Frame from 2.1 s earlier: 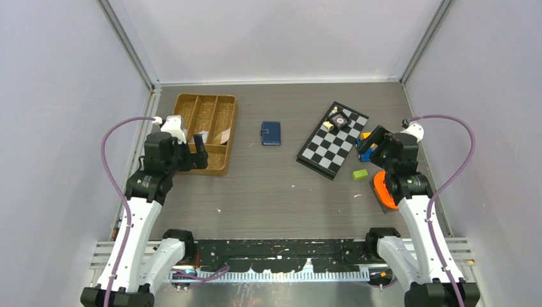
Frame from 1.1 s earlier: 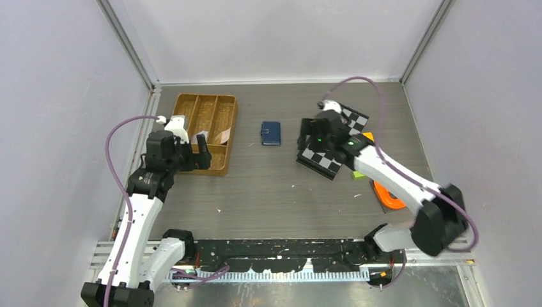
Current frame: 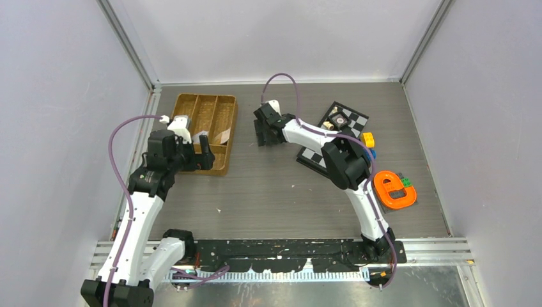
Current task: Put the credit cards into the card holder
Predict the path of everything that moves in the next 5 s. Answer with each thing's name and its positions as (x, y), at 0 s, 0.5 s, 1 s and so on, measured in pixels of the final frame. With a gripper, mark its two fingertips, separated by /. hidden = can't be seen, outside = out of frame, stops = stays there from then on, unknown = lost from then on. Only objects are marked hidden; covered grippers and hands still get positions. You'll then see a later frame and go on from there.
blue card holder: hidden (275, 123) (274, 123) (274, 123) (274, 122) (273, 122) (269, 122) (272, 134) (284, 155) (293, 155) (296, 158)
robot's left gripper: (188, 157)/(214, 156) (189, 157)/(214, 156) (194, 158)/(218, 158) (200, 159)/(223, 160) (205, 161)/(227, 161) (207, 161)/(228, 161) (208, 162)/(230, 162) (215, 163)/(236, 167) (254, 169)/(270, 187) (285, 168)/(295, 193) (290, 162)/(299, 182)
robot's right gripper: (264, 142)/(283, 138) (267, 139)/(275, 137) (274, 141)/(274, 141) (280, 137)/(291, 135) (285, 123)/(299, 123) (277, 122)/(290, 122) (278, 122)/(282, 122) (281, 136)/(281, 136) (294, 153)/(294, 153) (305, 155)/(305, 155) (306, 157)/(306, 157)

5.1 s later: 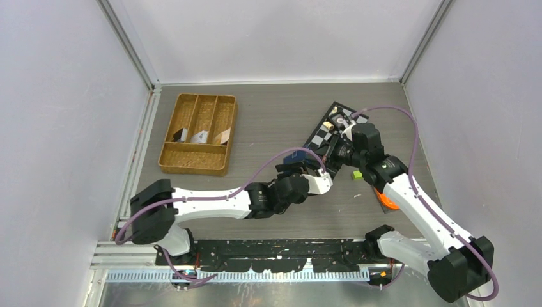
blue card holder: (296, 159) (299, 163) (283, 160) (270, 158) (269, 161) (268, 162) (268, 163) (269, 164) (274, 170) (282, 178) (285, 181)
robot's left gripper: (291, 161)/(299, 178) (294, 162)/(295, 164) (271, 165)/(273, 167) (265, 164)/(267, 165) (267, 168)/(268, 169) (266, 169)/(268, 170) (265, 170)/(266, 171) (265, 170)/(267, 171) (266, 171)/(268, 172) (280, 185)/(282, 186) (287, 188)/(289, 189)
robot's right gripper: (307, 157)/(307, 157) (309, 156)/(311, 158) (311, 149)/(324, 156) (286, 158)/(299, 161) (271, 163)/(283, 166) (272, 163)/(277, 164) (272, 164)/(275, 164) (289, 168)/(289, 168) (296, 162)/(308, 164) (294, 182)/(308, 184) (299, 190)/(311, 192)

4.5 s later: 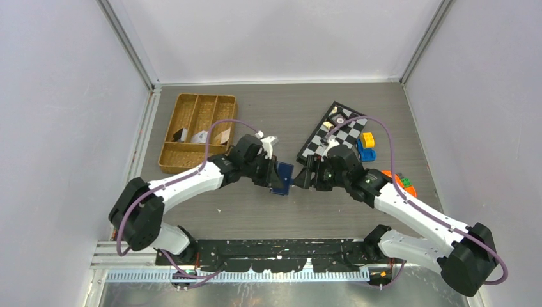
blue card holder: (281, 178) (285, 181) (288, 184) (291, 186) (294, 187) stops
robot's left gripper: (280, 185)/(282, 185) (287, 188)/(289, 188) (287, 191)/(289, 191) (287, 193)/(288, 193) (270, 190)/(286, 195) (257, 180)/(279, 186) (276, 187)/(296, 191) (283, 183)/(302, 187) (283, 182)/(301, 189) (283, 183)/(298, 189) (281, 184)/(293, 188)
robot's right gripper: (294, 182)/(308, 183) (299, 190)/(310, 192) (300, 189)/(310, 191) (302, 188)/(304, 189) (310, 185)/(310, 185) stops

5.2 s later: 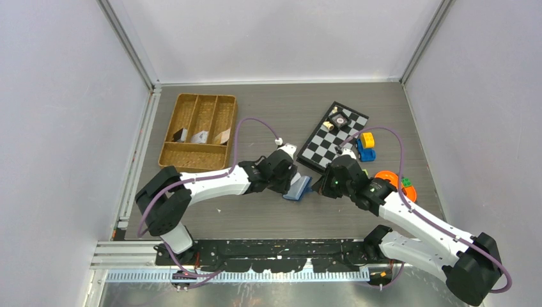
robot's left gripper: (281, 184)/(289, 187) (282, 185)/(283, 185) (284, 185)/(284, 185) (283, 186)/(284, 186) (283, 187)/(283, 187) (282, 187)/(283, 187) (281, 188)/(281, 188) (271, 187)/(282, 191) (268, 184)/(280, 189) (275, 180)/(279, 182) (278, 183)/(278, 183)
robot's right gripper: (314, 187)/(314, 187) (324, 193)/(329, 194) (322, 178)/(334, 182) (306, 185)/(313, 188) (305, 189)/(309, 191) (301, 188)/(306, 190) (295, 186)/(298, 187) (295, 184)/(298, 186) (295, 184)/(298, 185) (296, 184)/(299, 185) (302, 187)/(309, 190)

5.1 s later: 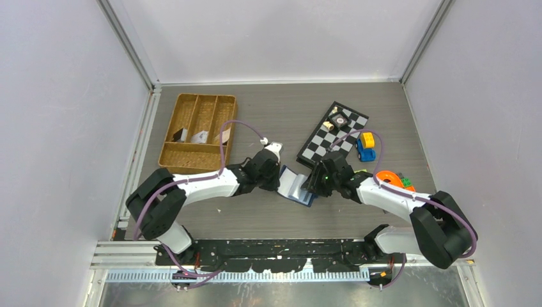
robot's left gripper: (278, 183)/(278, 183) (279, 184)/(279, 185) (280, 187)/(280, 187) (279, 188)/(281, 188) (278, 189)/(280, 190) (263, 183)/(279, 187) (232, 144)/(257, 147) (216, 140)/(240, 141) (223, 137)/(245, 137) (221, 136)/(243, 138) (219, 138)/(241, 139)
robot's right gripper: (302, 187)/(309, 190) (298, 185)/(304, 188) (290, 182)/(296, 185) (288, 178)/(293, 181) (302, 171)/(312, 175) (304, 178)/(316, 183) (319, 165)/(340, 168) (328, 160)/(352, 161) (328, 164)/(352, 167) (325, 166)/(349, 169) (323, 169)/(346, 171)

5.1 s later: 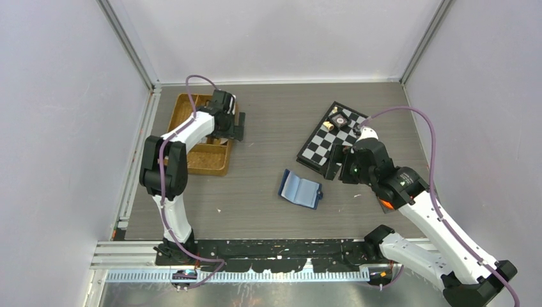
gold credit card: (222, 137) (223, 137) (224, 137) (225, 138) (225, 138) (225, 138) (224, 137) (272, 158) (295, 188) (298, 197) (296, 197)
robot's left gripper: (219, 138)/(241, 139) (221, 138)/(243, 138) (224, 137)/(244, 137) (226, 137)/(240, 137) (230, 136)/(235, 136) (228, 136)/(229, 136) (220, 130)/(221, 130) (270, 142)/(270, 142) (296, 184)/(296, 185) (296, 188)/(296, 188) (294, 179)/(296, 185)
robot's right gripper: (322, 169)/(345, 171) (318, 169)/(340, 172) (318, 170)/(340, 173) (318, 170)/(339, 173) (318, 170)/(339, 173) (318, 170)/(339, 174) (316, 169)/(337, 172) (304, 172)/(318, 165) (300, 182)/(309, 173) (298, 192)/(304, 187) (299, 189)/(299, 189)

